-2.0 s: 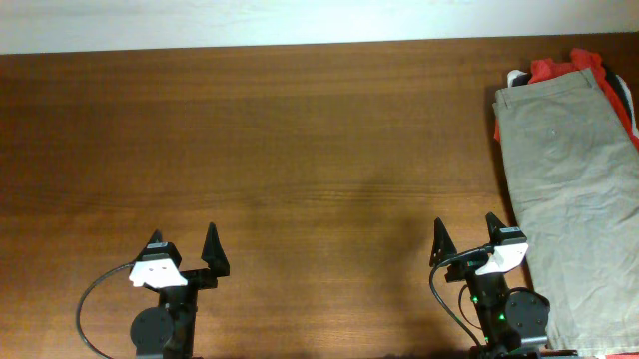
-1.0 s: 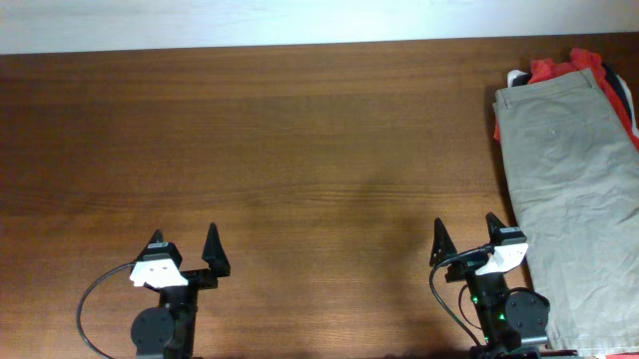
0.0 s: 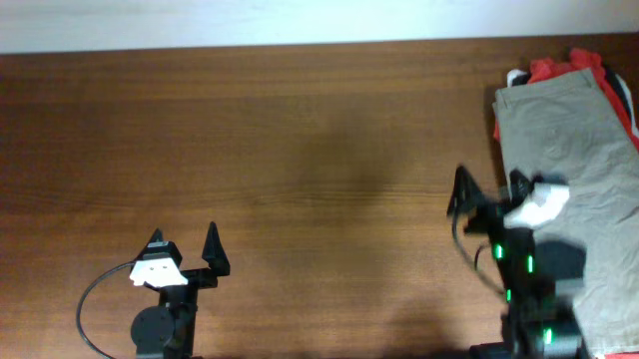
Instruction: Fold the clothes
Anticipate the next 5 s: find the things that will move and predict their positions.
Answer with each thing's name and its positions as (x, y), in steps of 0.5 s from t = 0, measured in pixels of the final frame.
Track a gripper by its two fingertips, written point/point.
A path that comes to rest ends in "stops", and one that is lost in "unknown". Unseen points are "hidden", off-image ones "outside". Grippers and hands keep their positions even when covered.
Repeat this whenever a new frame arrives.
khaki shorts: (578, 206) (578, 206) (578, 206) (539, 202) (351, 203) (313, 203) (313, 203) (313, 203) (321, 203) (276, 197) (297, 187)
robot's left gripper: (162, 232)/(213, 225) (162, 232)/(213, 225) (162, 232)/(213, 225) (162, 232)/(213, 225) (162, 232)/(213, 225) (162, 232)/(213, 225) (167, 186)/(221, 189) (160, 230)/(194, 211) (198, 222)/(199, 221) (133, 194)/(133, 194) (235, 153)/(235, 153)
robot's right gripper: (462, 164)/(513, 168) (479, 96)/(523, 90) (509, 104)/(515, 103) (436, 49)/(437, 49) (202, 151)/(251, 131) (463, 107)/(512, 127) (477, 108)/(526, 131) stops

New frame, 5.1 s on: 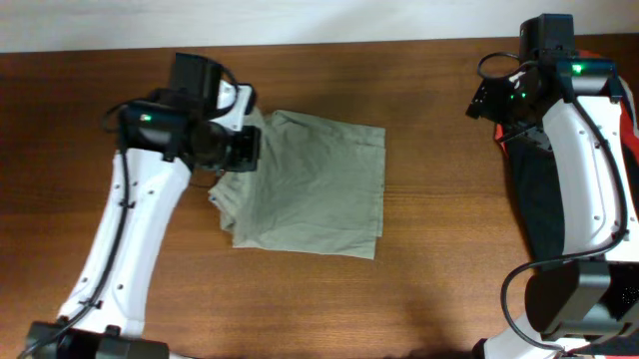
khaki shorts: (302, 185) (250, 182) (273, 183) (288, 183) (291, 182) (291, 182) (291, 182) (291, 182) (305, 183) (267, 142) (123, 115)
robot's left gripper: (254, 154)/(254, 154) (153, 147)/(153, 147) (251, 144)/(251, 144) (326, 163)/(331, 165) (299, 153)/(321, 157) (205, 158)/(242, 152) (198, 174)/(233, 171) (212, 178)/(240, 171) (253, 178)/(267, 177) (219, 147)/(219, 147) (61, 185)/(61, 185)

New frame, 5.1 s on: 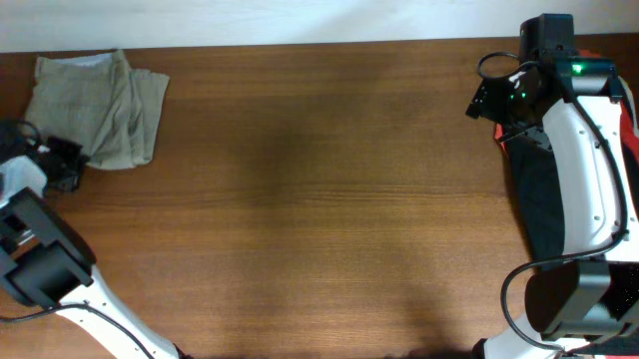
robot's left gripper: (86, 159)/(86, 159) (78, 156)/(96, 122) (46, 136)/(70, 93) (206, 110)/(256, 105) (215, 110)/(266, 110) (214, 110)/(266, 110) (214, 111)/(265, 110) (214, 111)/(265, 110) (214, 111)/(265, 110) (214, 111)/(265, 110) (179, 222)/(235, 227)
robot's right gripper: (477, 107)/(527, 130) (477, 107)/(527, 130) (477, 107)/(527, 130) (477, 103)/(527, 127) (486, 122)/(538, 150) (506, 145)/(565, 167) (454, 208)/(501, 208) (458, 207)/(505, 203) (448, 215)/(493, 217) stops

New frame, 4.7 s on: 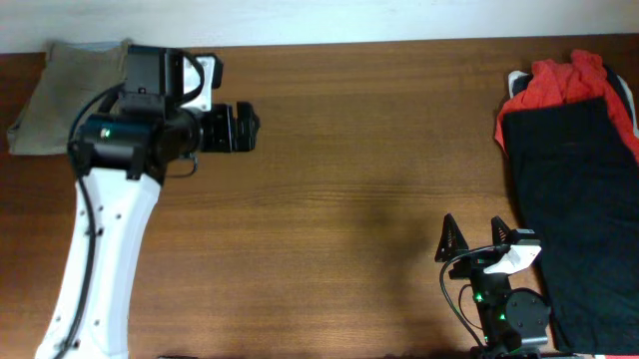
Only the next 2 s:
robot's left gripper: (205, 122)/(258, 121) (181, 221)/(236, 228) (162, 229)/(216, 227) stops

